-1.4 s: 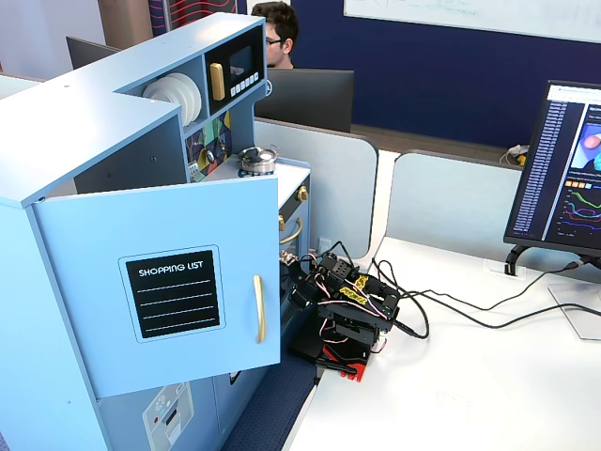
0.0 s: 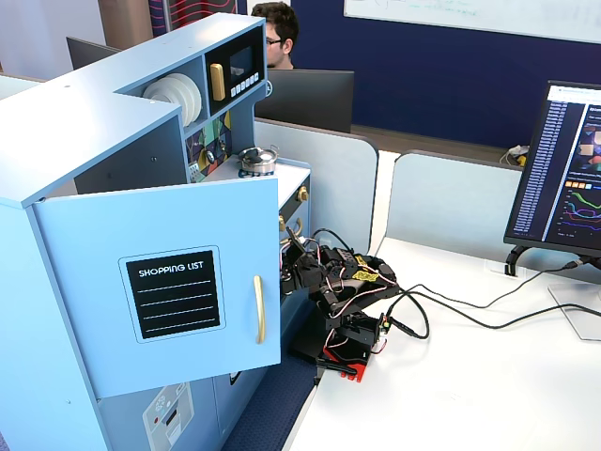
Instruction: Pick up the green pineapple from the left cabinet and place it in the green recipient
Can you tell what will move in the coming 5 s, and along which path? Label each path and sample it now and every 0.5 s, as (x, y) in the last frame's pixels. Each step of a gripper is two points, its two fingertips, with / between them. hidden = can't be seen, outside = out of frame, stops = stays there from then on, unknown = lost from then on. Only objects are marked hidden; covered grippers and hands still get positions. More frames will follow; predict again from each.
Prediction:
black robot gripper: (244, 287)/(250, 273) (229, 285)/(236, 269) (213, 284)/(223, 264) (198, 283)/(210, 260) (185, 282)/(196, 261) (179, 280)/(187, 264) (175, 278)/(180, 267) (181, 269)/(187, 259) (206, 259)/(211, 249) (234, 246)/(240, 236) (239, 219)/(244, 209)

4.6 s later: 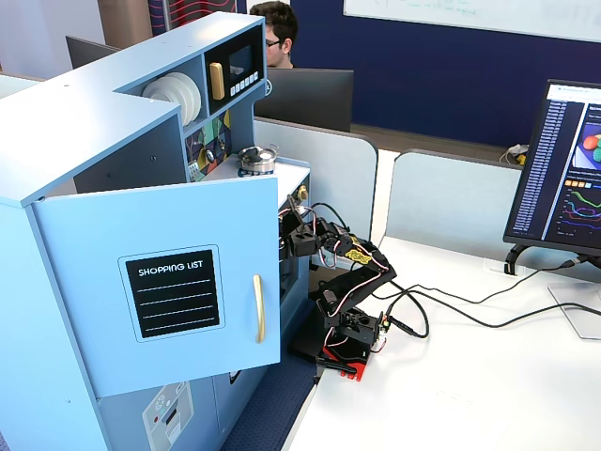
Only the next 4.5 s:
black robot gripper: (239, 243)/(245, 233) (239, 212)/(244, 203) (225, 210)/(233, 198) (212, 209)/(223, 194) (199, 207)/(212, 189) (221, 217)/(233, 200) (247, 269)/(254, 258) (263, 314)/(266, 308) stops

